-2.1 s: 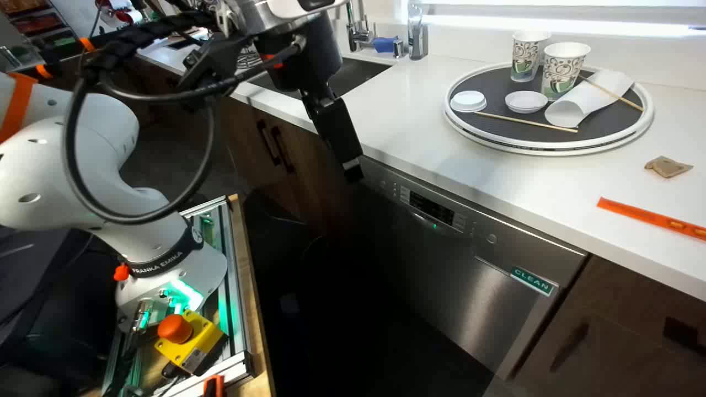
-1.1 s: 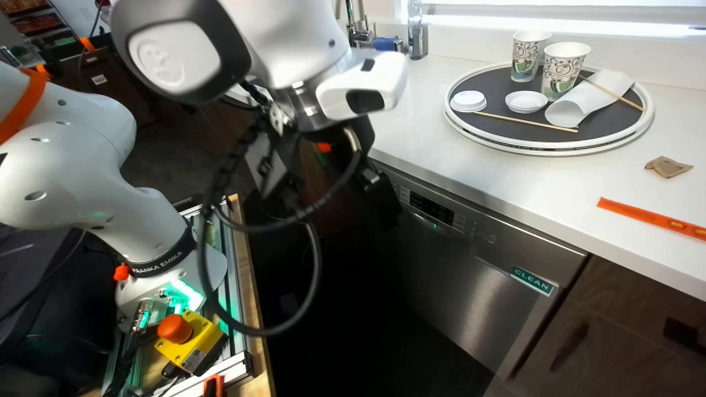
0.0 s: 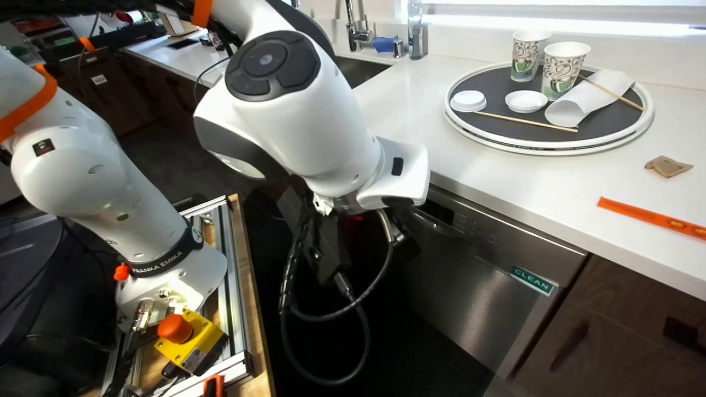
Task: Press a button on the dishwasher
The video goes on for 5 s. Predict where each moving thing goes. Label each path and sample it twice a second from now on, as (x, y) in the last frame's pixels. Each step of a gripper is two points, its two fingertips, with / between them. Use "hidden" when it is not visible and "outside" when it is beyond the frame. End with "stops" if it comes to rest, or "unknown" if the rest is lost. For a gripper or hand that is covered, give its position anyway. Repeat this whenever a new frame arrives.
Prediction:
gripper: (408, 249)/(378, 213) (398, 277)/(368, 239) (406, 279)/(377, 240) (421, 293)/(394, 255) (439, 309)/(411, 270) (456, 314)/(424, 278) (479, 303)/(442, 274) (487, 296)/(450, 270) (489, 297)/(451, 271) (493, 288)/(462, 269) (486, 270)/(477, 265)

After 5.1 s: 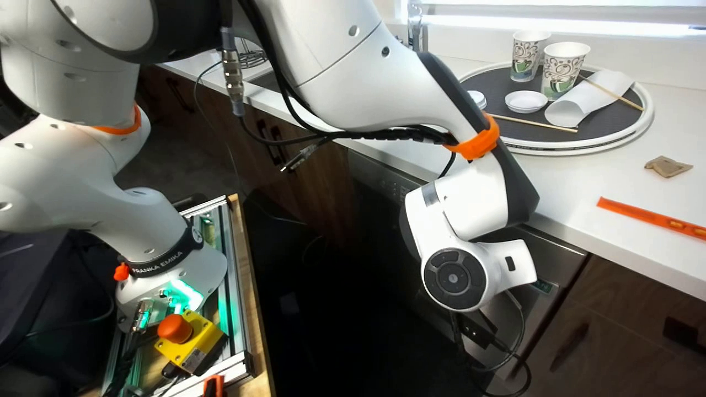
gripper: (485, 268)/(479, 264) (487, 262)/(486, 262) (494, 267)/(494, 266) (515, 275)/(514, 275) (523, 280)/(523, 280) (534, 288)/(534, 287) (548, 298)/(547, 298) (546, 308)/(546, 308) (528, 308)/(528, 308) (524, 288)/(523, 287) (531, 286)/(531, 286)

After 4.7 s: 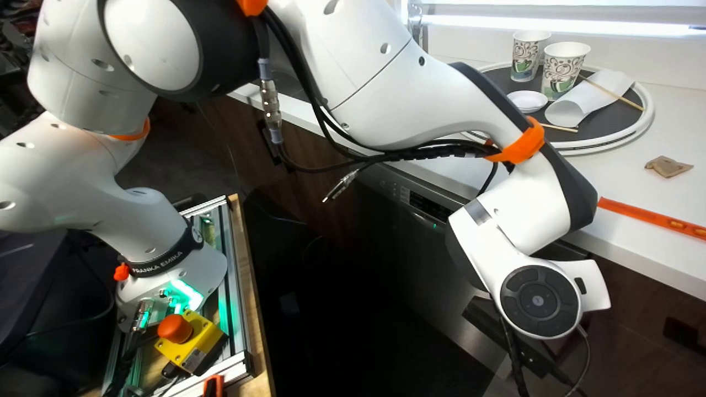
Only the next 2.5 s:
gripper: (526, 284)/(525, 284) (539, 289)/(538, 289) (542, 295)/(541, 295) (532, 311)/(523, 305) (521, 312)/(486, 288) (501, 300)/(456, 271)

